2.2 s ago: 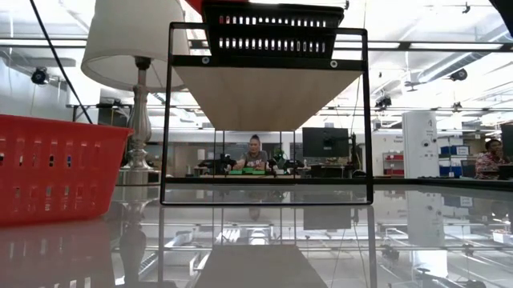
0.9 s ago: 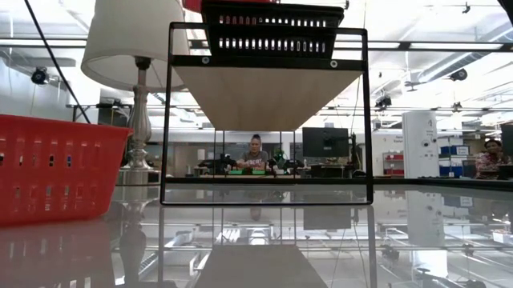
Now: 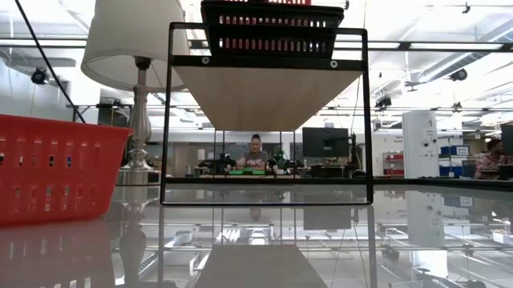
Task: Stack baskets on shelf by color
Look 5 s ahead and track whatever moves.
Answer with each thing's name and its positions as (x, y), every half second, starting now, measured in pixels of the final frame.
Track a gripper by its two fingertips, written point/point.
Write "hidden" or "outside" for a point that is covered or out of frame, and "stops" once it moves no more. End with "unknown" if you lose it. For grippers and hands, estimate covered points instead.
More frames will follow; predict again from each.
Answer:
red plastic basket: (265, 24) (269, 34) (267, 38) (265, 43) (263, 46) hidden hidden hidden hidden hidden hidden
robot's left gripper: outside (201, 7)/(204, 8) (201, 7)/(204, 7) (201, 8)/(204, 9) (201, 10)/(204, 11) (200, 13)/(203, 15) stops
robot's right gripper: (262, 12)/(262, 12) (265, 31)/(265, 31) (263, 41)/(263, 41) (261, 49)/(261, 49) (261, 49)/(261, 51) (280, 26)/(279, 31) (341, 32)/(341, 32) (438, 61)/(438, 61) outside outside outside

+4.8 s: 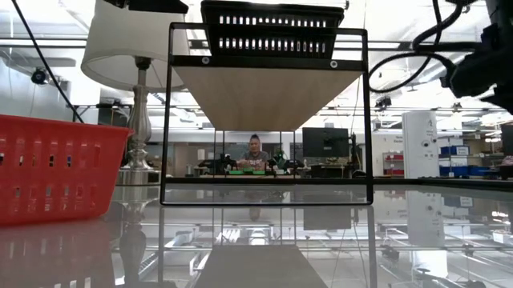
black plastic basket: hidden hidden (495, 166) (450, 50) (386, 28) (322, 5) (295, 4) (279, 10) (274, 19) (273, 27) (273, 27)
robot's left gripper: (203, 15)/(204, 17) (203, 15)/(204, 17) (203, 16)/(204, 17) (203, 16)/(204, 17) (203, 16)/(204, 17) (203, 16)/(204, 18) (203, 16)/(204, 18) (203, 17)/(204, 18) (203, 17)/(204, 18) (203, 23)/(201, 24) (205, 36)/(201, 36)
robot's right gripper: outside outside outside (474, 42)/(474, 42) outside outside outside outside outside outside (357, 19)/(357, 19)

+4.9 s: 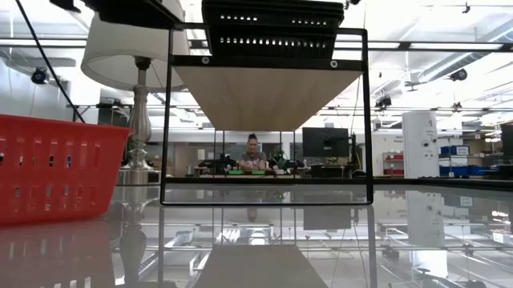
robot's left gripper: (203, 34)/(198, 34) (216, 58)/(216, 58) (222, 72)/(222, 72) (224, 73)/(224, 73) (231, 72)/(231, 72) (232, 71)/(232, 71) (231, 74)/(231, 74) (231, 74)/(231, 74) (230, 72)/(230, 72) (213, 38)/(213, 38) (123, 77)/(123, 77)
robot's right gripper: (358, 9)/(358, 9) (337, 66)/(337, 66) (318, 85)/(318, 85) (310, 81)/(310, 81) (310, 81)/(310, 81) (312, 82)/(312, 82) (314, 80)/(314, 80) (313, 78)/(313, 78) (318, 70)/(318, 70) (346, 49)/(346, 49) (354, 48)/(354, 48)

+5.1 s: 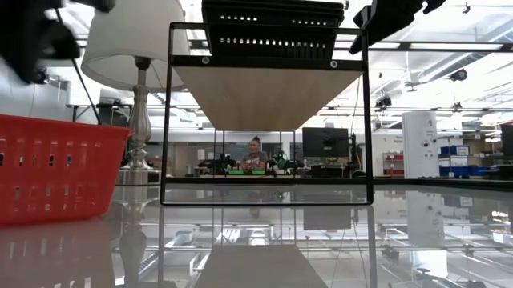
red plastic basket: (56, 170) (56, 170) (56, 170) (58, 169) (61, 101) (63, 11) hidden hidden hidden (255, 34) (260, 36)
robot's left gripper: (83, 92)/(83, 92) (56, 125)/(56, 125) (65, 137)/(53, 135) (80, 159)/(73, 157) (76, 154)/(76, 154) outside outside (221, 1)/(221, 1) (240, 38)/(240, 38) (240, 48)/(240, 48) (240, 49)/(241, 47)
robot's right gripper: (355, 51)/(355, 51) (354, 52)/(354, 52) (355, 56)/(355, 56) (357, 61)/(357, 61) (358, 63)/(358, 63) (359, 64)/(359, 64) (362, 66)/(362, 66) (374, 72)/(374, 72) (388, 78)/(388, 78) stops

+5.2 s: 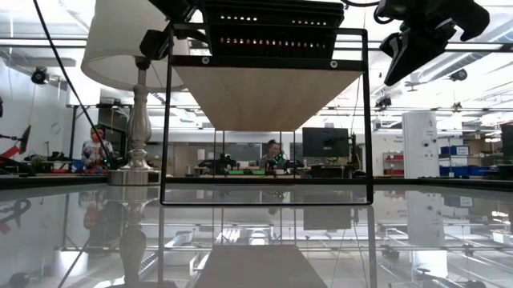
robot's left gripper: (238, 51)/(242, 46) (235, 42)/(240, 34) (227, 20)/(230, 13) (241, 2)/outside (242, 4)/(243, 4) outside outside stops
robot's right gripper: (389, 80)/(389, 80) (386, 78)/(386, 78) (353, 47)/(353, 47) (325, 9)/(324, 13) (296, 37)/(295, 40) (281, 48)/(279, 53) (278, 54)/(277, 56) (278, 55)/(278, 55) (276, 41)/(276, 42) (277, 47)/(277, 47) (273, 62)/(273, 62)

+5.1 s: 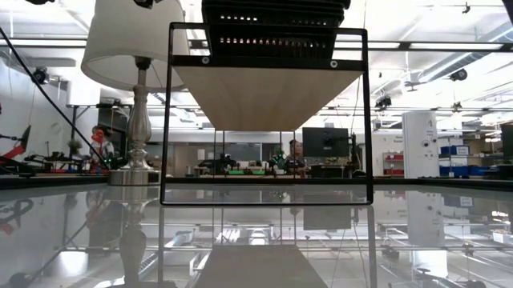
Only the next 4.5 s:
robot's left gripper: outside (211, 18)/(211, 18) (213, 67)/(213, 67) (230, 72)/(230, 72) (232, 71)/(232, 71) (206, 64)/(206, 64) (173, 39)/(173, 39) (146, 38)/(146, 38) (147, 46)/(147, 46) (147, 39)/(147, 39)
robot's right gripper: (274, 63)/(274, 64) (278, 56)/(278, 61) (305, 51)/(305, 55) (320, 70)/(319, 71) (314, 74)/(314, 76) (327, 73)/(327, 74) (351, 63)/(350, 63) (386, 59)/(385, 60) (414, 42)/(413, 43) (410, 61)/(408, 62)

